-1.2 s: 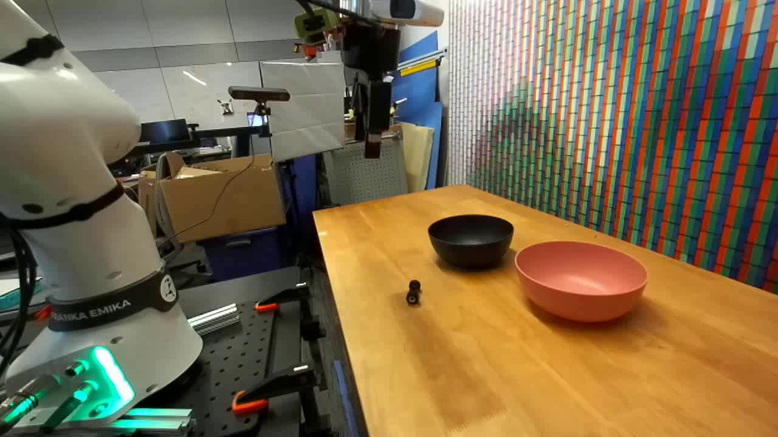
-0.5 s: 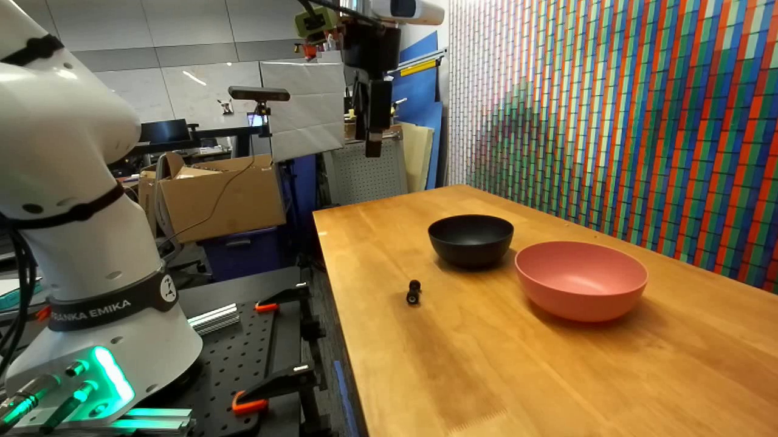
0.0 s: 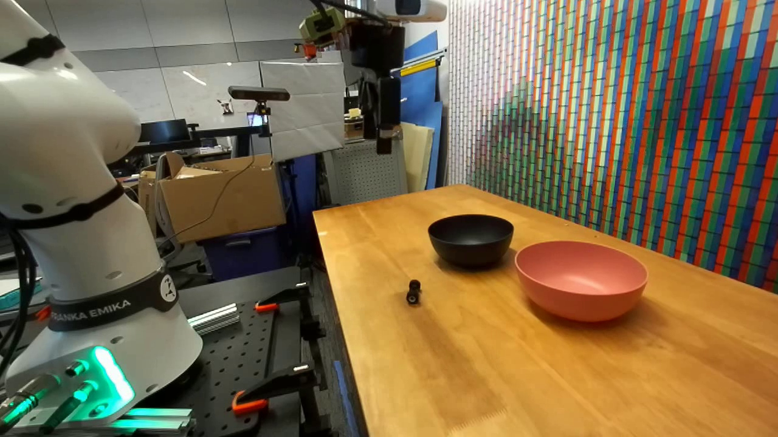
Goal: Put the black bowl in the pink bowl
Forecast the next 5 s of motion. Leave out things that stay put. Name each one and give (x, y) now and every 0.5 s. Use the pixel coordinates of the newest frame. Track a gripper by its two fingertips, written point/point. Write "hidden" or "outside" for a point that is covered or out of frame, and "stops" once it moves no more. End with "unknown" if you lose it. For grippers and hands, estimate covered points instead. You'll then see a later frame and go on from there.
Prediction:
black bowl: (470, 240) (470, 240) (470, 240) (473, 241) (477, 242) (509, 231) (550, 216) (591, 205) (599, 248) (594, 267) (593, 267)
pink bowl: (581, 280) (581, 280) (581, 280) (581, 280) (581, 280) (586, 282) (592, 284) stops
gripper: (384, 154)/(370, 141) (438, 146)/(413, 142) (462, 198)/(437, 193) (451, 226)/(432, 219) (452, 232)/(446, 230) (461, 232)/(459, 231) (507, 194)/(506, 194) (547, 193)/(545, 193) (555, 234)/(553, 234) (561, 246)/(546, 243) (588, 158)/(552, 161)

